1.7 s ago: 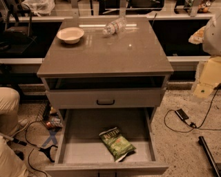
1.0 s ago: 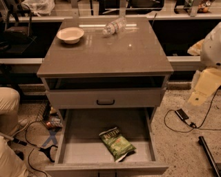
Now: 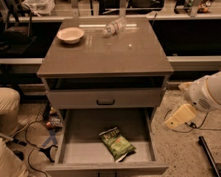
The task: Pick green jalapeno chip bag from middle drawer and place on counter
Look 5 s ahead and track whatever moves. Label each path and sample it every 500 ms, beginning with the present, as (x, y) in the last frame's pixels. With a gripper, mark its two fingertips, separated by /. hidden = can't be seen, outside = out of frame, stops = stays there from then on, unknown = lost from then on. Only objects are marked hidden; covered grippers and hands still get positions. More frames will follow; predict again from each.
green jalapeno chip bag: (117, 144) (117, 144) (117, 144) (117, 144) (117, 144) (117, 144) (117, 144) (115, 144) (121, 140) (132, 134) (144, 129)
robot gripper: (165, 127)/(179, 86) (154, 133)/(170, 96) (143, 139)/(161, 106) (130, 143)/(146, 118) (122, 146)/(137, 127) (116, 149)/(130, 135) (114, 152)/(126, 140) (114, 152)/(123, 144) (124, 146)/(129, 140) (135, 138)/(140, 132) (146, 129)/(151, 125)

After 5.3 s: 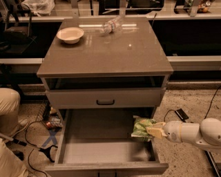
green jalapeno chip bag: (144, 129) (151, 122) (167, 112) (175, 101) (177, 96) (182, 65) (168, 41) (146, 43) (133, 51) stops
clear plastic water bottle: (112, 25) (109, 24) (107, 24) (105, 23) (103, 22) (97, 21) (92, 19) (87, 18) (84, 17) (81, 16) (77, 14)
robot gripper: (146, 129)/(151, 125) (156, 125)/(162, 121) (172, 114)/(179, 111) (180, 104)/(189, 100) (182, 99)/(191, 94) (187, 69)/(197, 64) (172, 44)/(183, 37) (150, 43)/(158, 36) (134, 50)/(141, 44) (131, 52)/(137, 47) (133, 56)/(146, 39)

